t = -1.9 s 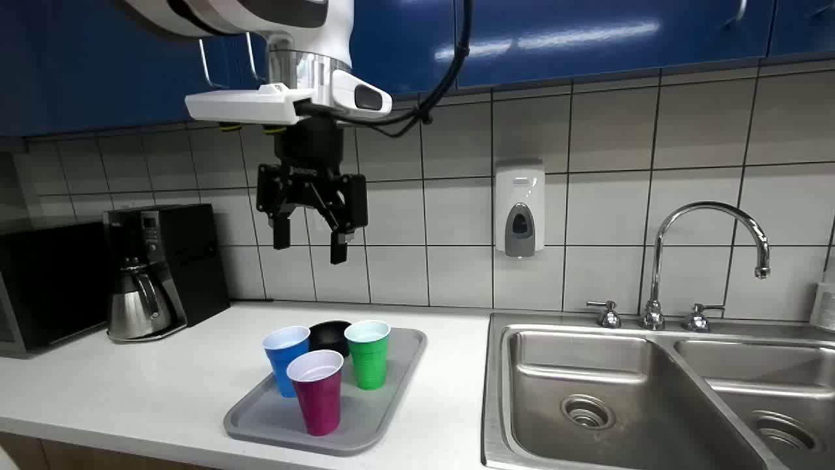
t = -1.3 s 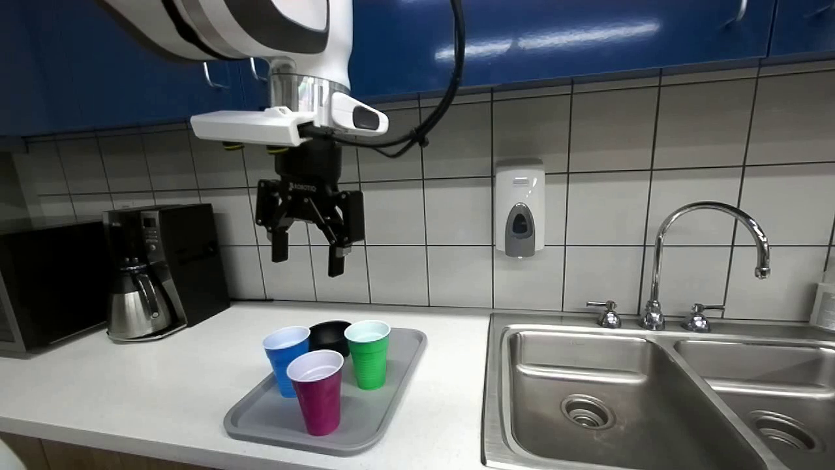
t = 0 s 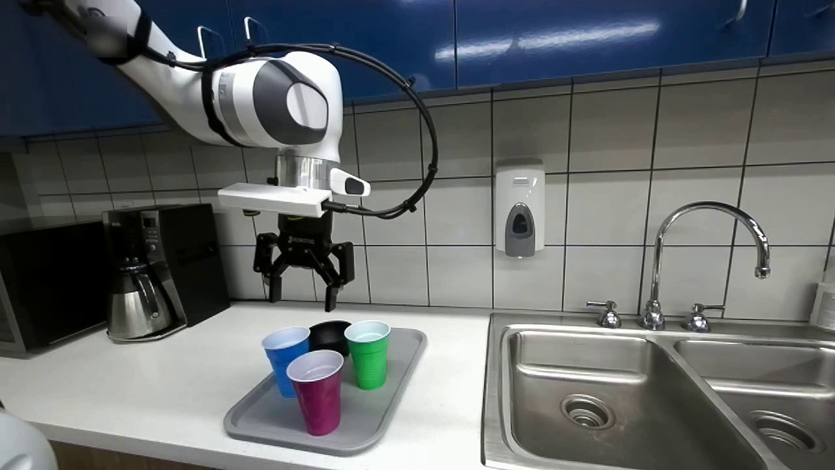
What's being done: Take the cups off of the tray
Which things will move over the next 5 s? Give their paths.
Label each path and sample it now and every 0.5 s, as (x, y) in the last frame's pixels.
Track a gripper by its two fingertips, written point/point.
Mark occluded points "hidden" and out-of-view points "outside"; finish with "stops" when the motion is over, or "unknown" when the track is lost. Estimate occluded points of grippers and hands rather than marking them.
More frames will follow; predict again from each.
blue plastic cup: (288, 360) (288, 360) (288, 360) (288, 360) (288, 360) (288, 360) (288, 360) (288, 361) (287, 362) (283, 347) (265, 332)
gripper: (330, 310)/(278, 303) (320, 306)/(271, 301) (319, 310)/(272, 307) (312, 323)/(267, 321) (319, 328)/(274, 328) (324, 334)/(280, 335) (327, 345)/(285, 344) (317, 350)/(296, 349) (308, 347)/(306, 347) (302, 336)/(300, 335) (285, 317)/(283, 316)

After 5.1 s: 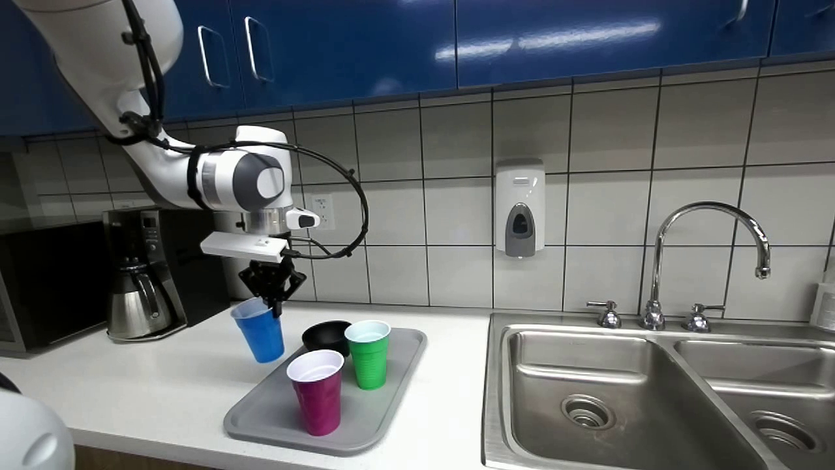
blue plastic cup: (258, 329) (239, 334) (227, 351) (223, 358) stops
gripper: (278, 316)/(276, 315) (259, 320)/(257, 320) (246, 337)/(244, 337) (243, 344)/(241, 344) (245, 347)/(238, 346) (256, 345)/(225, 339) (260, 325)/(218, 320) (278, 309)/(234, 306) (310, 290)/(266, 289) (332, 282)/(286, 280) (360, 289)/(311, 286)

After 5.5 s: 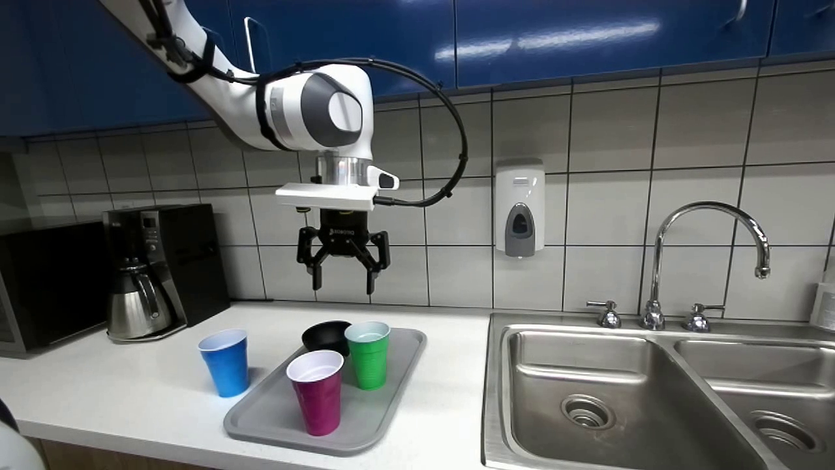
gripper: (370, 293)/(320, 290) (375, 296)/(325, 293) (405, 309)/(353, 305) (418, 320)/(368, 316) (421, 326)/(375, 325) (418, 326)/(374, 327) (414, 328)/(372, 330) (410, 335)/(369, 337) (402, 341)/(372, 343) (389, 346)/(384, 346) (388, 339)/(387, 339)

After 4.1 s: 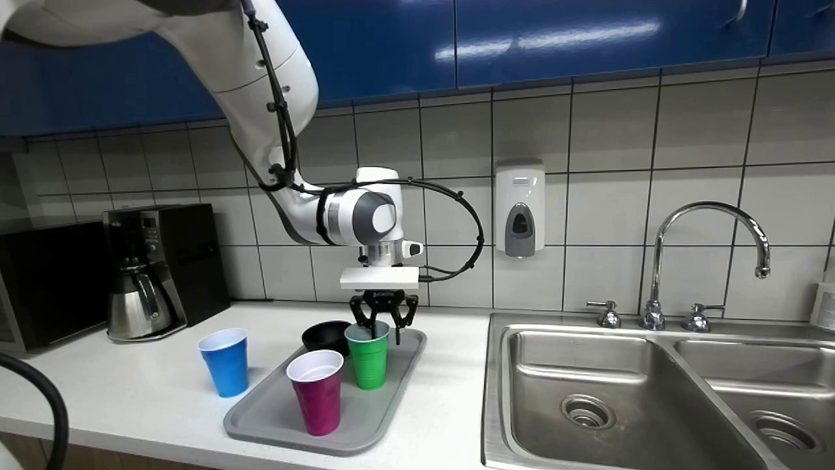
green plastic cup: (368, 354) (368, 353) (378, 338) (395, 326) (421, 328) (431, 345) (435, 354) (437, 358) stops
gripper: (398, 343)/(375, 344) (387, 344)/(386, 344) (390, 335)/(389, 335) (414, 317)/(413, 317) (445, 322)/(444, 322) (453, 339)/(452, 339) (457, 361)/(456, 360) (465, 355)/(445, 351) (466, 317)/(422, 309) (448, 300)/(402, 292) (422, 303)/(375, 298)

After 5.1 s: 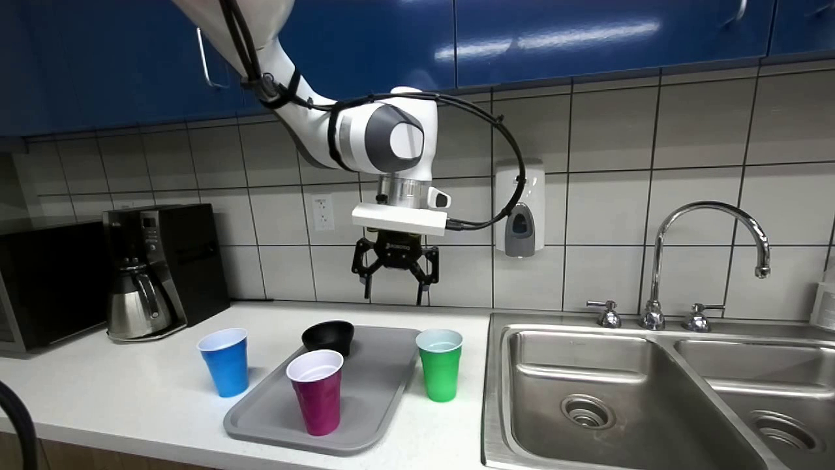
magenta plastic cup: (317, 392) (317, 392) (317, 392) (317, 392) (317, 392) (317, 392) (319, 391) (323, 387) (330, 369) (340, 340) (352, 333)
gripper: (418, 304)/(371, 299) (394, 314)/(344, 312) (381, 330)/(329, 331) (370, 350)/(318, 353) (373, 357)/(323, 363) (373, 369)/(326, 376) (357, 376)/(337, 379) (348, 376)/(346, 377) (353, 357)/(350, 357) (366, 327)/(363, 327) (375, 321)/(373, 321)

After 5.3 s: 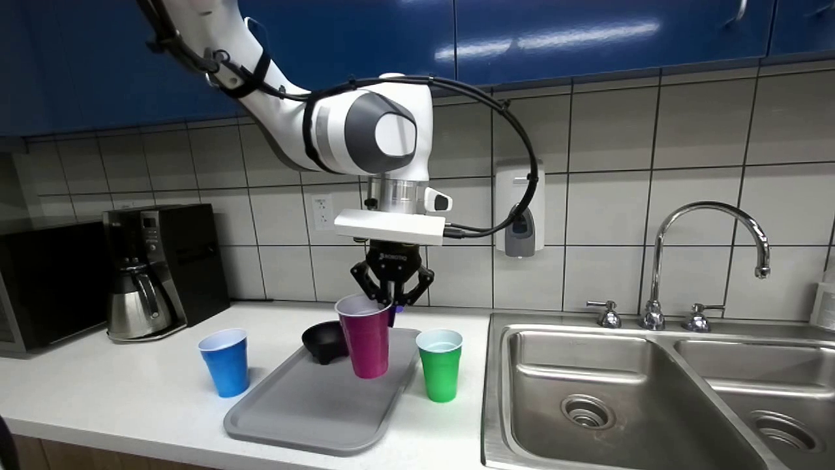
magenta plastic cup: (365, 334) (385, 355) (404, 376) (416, 390) (425, 403) (432, 410) (436, 411) stops
gripper: (392, 326)/(389, 325) (415, 349)/(413, 348) (434, 370)/(431, 370) (449, 390)/(446, 389) (455, 405)/(452, 405) (460, 403)/(451, 402) (479, 392)/(439, 386) (494, 355)/(440, 350) (474, 332)/(421, 328) (448, 309)/(397, 309) (420, 298)/(368, 301)

